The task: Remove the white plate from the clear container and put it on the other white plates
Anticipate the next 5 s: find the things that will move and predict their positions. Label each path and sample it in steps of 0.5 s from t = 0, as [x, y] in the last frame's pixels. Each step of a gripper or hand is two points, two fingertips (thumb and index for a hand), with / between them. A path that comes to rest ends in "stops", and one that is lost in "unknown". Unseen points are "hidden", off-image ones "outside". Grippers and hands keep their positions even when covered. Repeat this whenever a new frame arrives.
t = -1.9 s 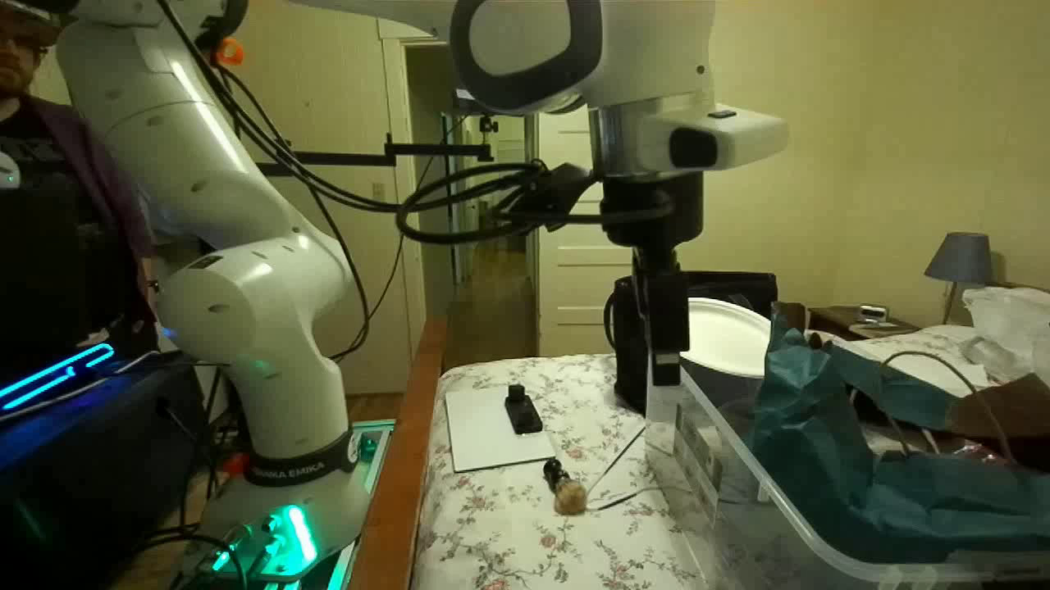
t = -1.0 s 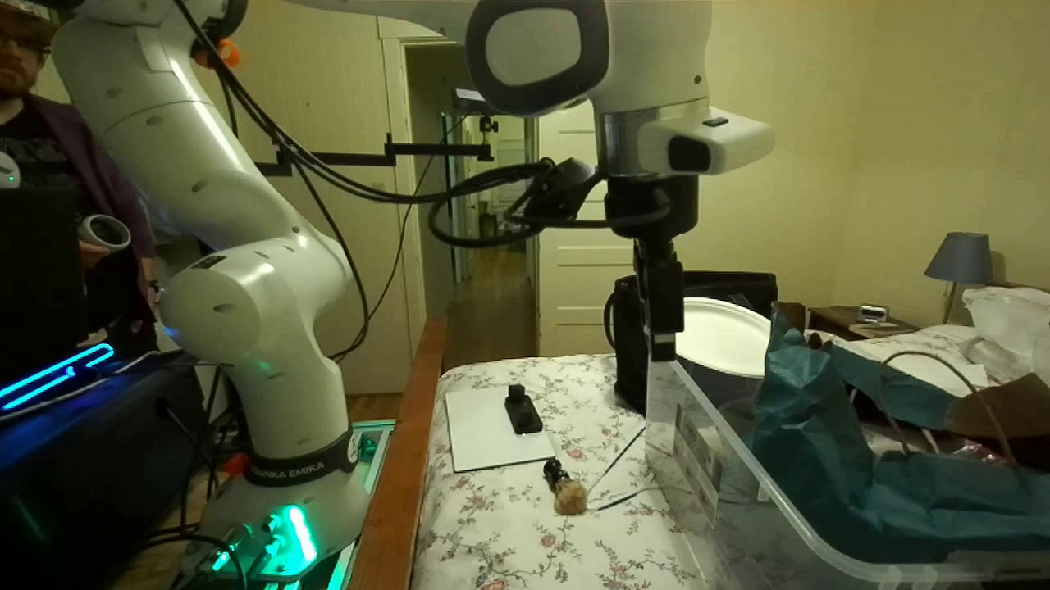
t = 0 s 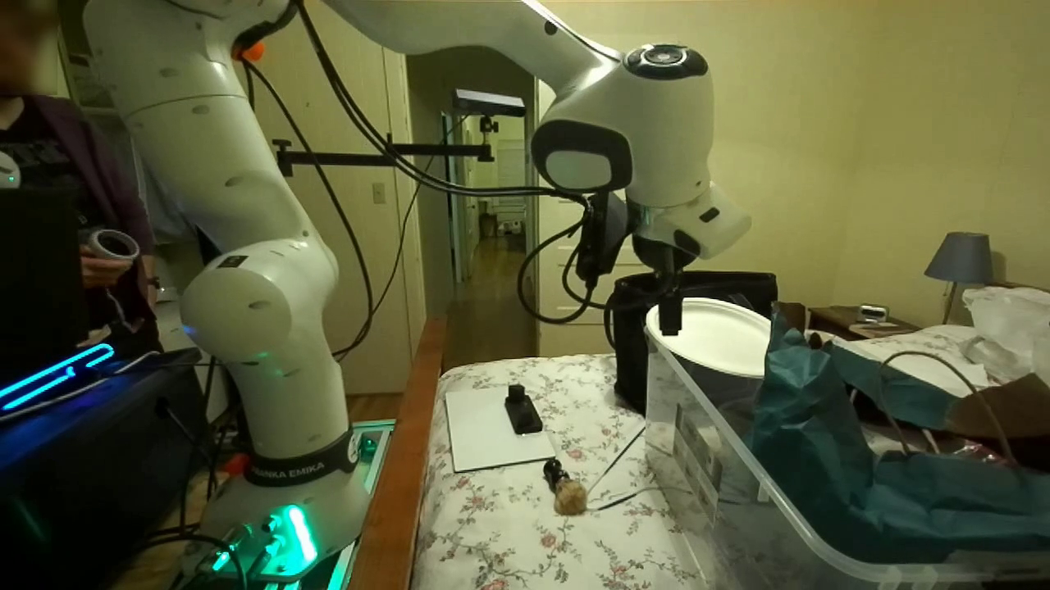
white plate: [717, 338] [717, 338] [717, 338] [717, 338] [717, 338] [717, 338] [722, 332] [733, 322] [754, 297] [771, 263] [719, 280]
human hand on the left: [102, 247]/[130, 265] [124, 265]/[142, 278] [135, 280]/[147, 291] [140, 293]/[147, 305] [137, 303]/[149, 314] [131, 302]/[147, 316] [123, 300]/[142, 319] [114, 294]/[133, 315] [108, 287]/[126, 308] outside outside
gripper: [669, 332]/[667, 287] [672, 334]/[670, 288] [689, 346]/[689, 300] [717, 361]/[715, 313] [728, 382]/[722, 333] [716, 394]/[715, 349] [716, 363]/[719, 336] [727, 337]/[730, 326] [728, 308]/[729, 307] [756, 279]/[757, 277] [695, 285]/[696, 283]

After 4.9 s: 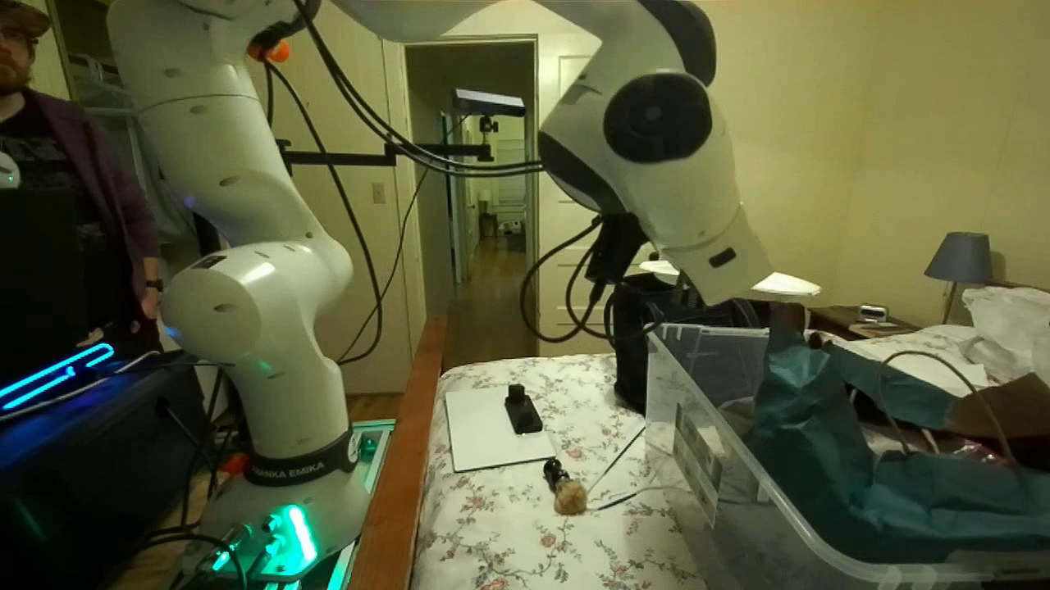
white plate: [730, 277] [690, 288] [718, 305] [751, 355] [769, 515] [706, 581] hidden hidden hidden hidden hidden
gripper: [711, 285]/[712, 283] [649, 280]/[650, 278] [647, 285]/[648, 283] [681, 330]/[683, 328] [637, 463]/[640, 461] outside outside outside outside outside outside

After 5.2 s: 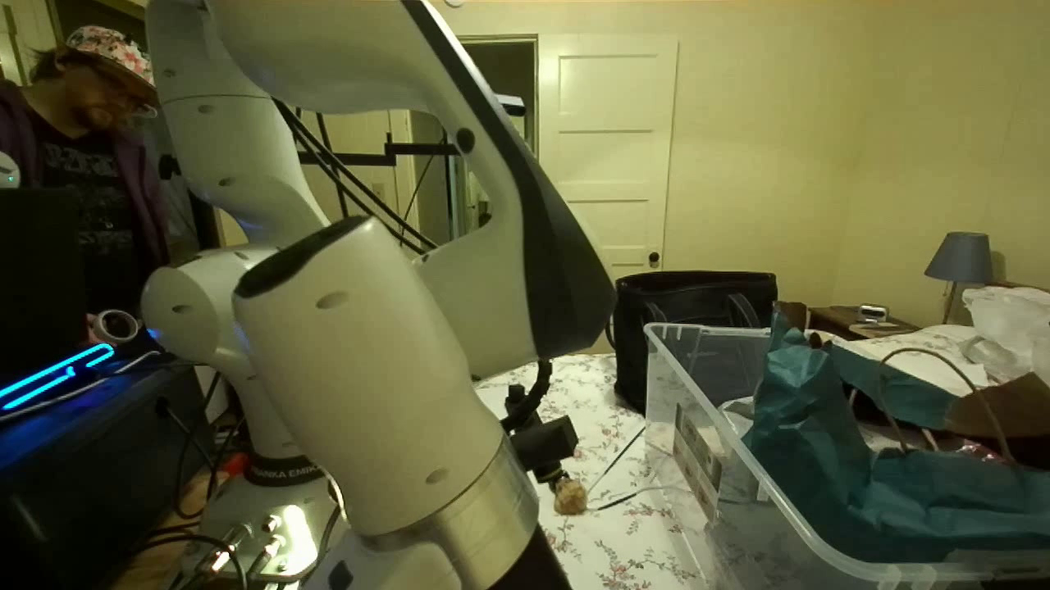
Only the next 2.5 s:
human hand on the left: [95, 320]/[110, 339] [91, 298]/[102, 320] [91, 251]/[102, 271] [96, 206]/[115, 223] [94, 177]/[115, 191] outside
gripper: outside outside outside outside outside [524, 510]/[603, 397]

